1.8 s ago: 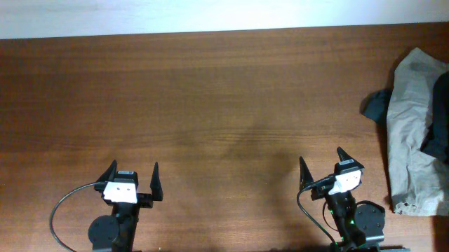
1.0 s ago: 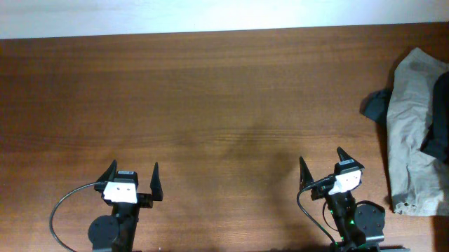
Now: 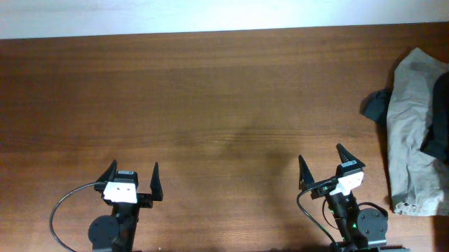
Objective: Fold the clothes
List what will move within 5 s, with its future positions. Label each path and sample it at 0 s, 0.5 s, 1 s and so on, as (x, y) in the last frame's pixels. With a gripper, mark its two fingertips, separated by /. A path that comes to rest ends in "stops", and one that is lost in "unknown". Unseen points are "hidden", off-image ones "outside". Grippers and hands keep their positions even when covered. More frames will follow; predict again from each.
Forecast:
black shorts: (438, 119) hidden hidden hidden (438, 119) (438, 120) (421, 104) (336, 73) (206, 40) (154, 36) (165, 87)
robot's right gripper: (302, 156)/(337, 145) (330, 121)/(374, 118) (377, 94)/(417, 101) (431, 82)/outside (437, 97)/outside (446, 114)/(447, 115) outside outside outside outside (317, 12)/(355, 33)

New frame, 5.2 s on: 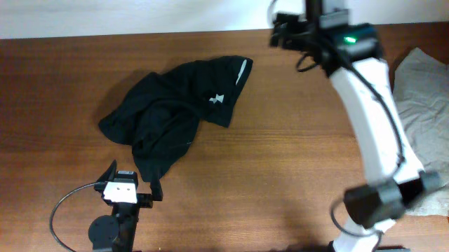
black shorts: (174, 109) (174, 109) (204, 91) (254, 62) (281, 52) (281, 52) (281, 52) (242, 73) (213, 88) stops
robot's right gripper: (279, 26)/(319, 31) (197, 92)/(219, 74) (209, 79)/(209, 79) outside (259, 29)/(289, 24) (211, 84)/(237, 73) (218, 86)/(225, 83) (182, 81)/(182, 81) (190, 93)/(216, 75) (213, 124)/(232, 105) (230, 114)/(230, 114)

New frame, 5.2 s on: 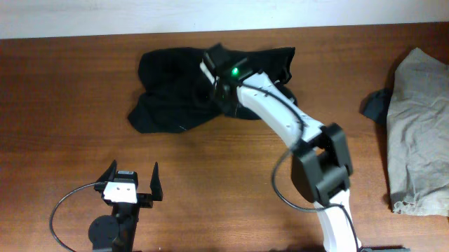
black shorts: (209, 87) (203, 84) (210, 97) (217, 110) stops
robot's left gripper: (117, 161)/(156, 163) (117, 161)/(156, 163) (117, 161)/(156, 163) (117, 161)/(156, 163) (123, 155)/(162, 163) (117, 113)/(157, 121) (123, 82)/(159, 87) (139, 101)/(169, 104) (136, 124)/(162, 126) (148, 125)/(174, 128) (150, 124)/(175, 128)
robot's right gripper: (229, 98)/(229, 97) (235, 37)/(235, 37) (255, 107)/(255, 107) (242, 143)/(276, 131) (262, 98)/(299, 90) (275, 98)/(313, 92) (267, 81)/(304, 76) (261, 79)/(286, 77) (264, 96)/(283, 99) (263, 95)/(280, 97) (262, 98)/(262, 98)

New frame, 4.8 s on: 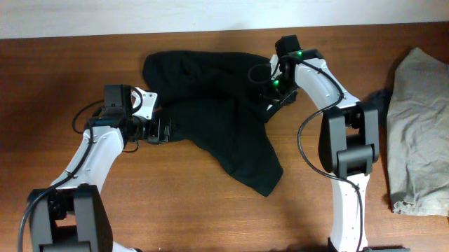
black shorts: (217, 110) (221, 104) (227, 101) (229, 100) (229, 100) (229, 100) (232, 95) (236, 86) (237, 82) (238, 82) (234, 89)
robot's left gripper: (150, 124)/(175, 128) (149, 125)/(175, 129) (149, 126)/(175, 129) (149, 127)/(175, 130) (149, 128)/(175, 131) (149, 128)/(175, 131) (149, 128)/(175, 131) (154, 120)/(178, 124) (151, 115)/(174, 118) (169, 123)/(184, 122) (155, 113)/(155, 113)
robot's right gripper: (258, 101)/(270, 103) (275, 57)/(275, 57) (288, 35)/(318, 41) (272, 97)/(304, 101) (262, 120)/(296, 118) (259, 161)/(286, 159) (264, 150)/(264, 150) (286, 78)/(286, 78) (296, 77)/(296, 77) (295, 77)/(295, 77) (292, 102)/(292, 102)

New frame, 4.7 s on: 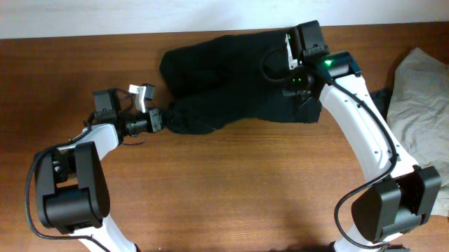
black shorts: (238, 83) (232, 93) (225, 103) (220, 106) (223, 109) (226, 116) (232, 119) (239, 122) (239, 122) (237, 118) (235, 114)
robot's left gripper: (177, 113)/(179, 113) (145, 118)/(145, 118) (143, 125)/(143, 125) (142, 125)/(142, 125) (142, 125)/(142, 125) (148, 133)/(148, 133) (122, 132)/(152, 131) (131, 104)/(155, 105) (144, 101)/(163, 96) (159, 93)/(161, 93) (144, 62)/(144, 62)
robot's right gripper: (295, 80)/(295, 80) (286, 116)/(286, 116) (296, 93)/(325, 88) (263, 140)/(292, 139) (257, 144)/(257, 144) (294, 152)/(294, 152) (313, 143)/(313, 143) (311, 144)/(311, 144) (311, 144)/(311, 144) (311, 144)/(311, 144) (322, 137)/(322, 137)

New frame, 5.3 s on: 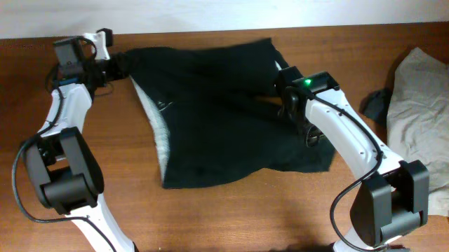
black shorts: (223, 113) (213, 112) (213, 112) (213, 112) (213, 112) (214, 112) (214, 112) (213, 114) (210, 120) (209, 124) (213, 124)
robot's left gripper: (136, 57)/(136, 57) (117, 88)/(138, 80) (142, 141)/(142, 141) (136, 180)/(154, 174) (143, 173)/(160, 167) (157, 171)/(157, 171) (157, 170)/(157, 170) (157, 169)/(157, 169) (156, 171)/(156, 171) (135, 174)/(135, 174) (122, 150)/(122, 150)
robot's right gripper: (323, 134)/(336, 130) (312, 117)/(322, 115) (314, 116)/(314, 116) (309, 151)/(311, 151) (318, 147)/(319, 147) (313, 149)/(327, 153) (297, 157)/(308, 159) (293, 162)/(307, 163) (297, 161)/(297, 161) (311, 155)/(311, 155) (304, 109)/(304, 109)

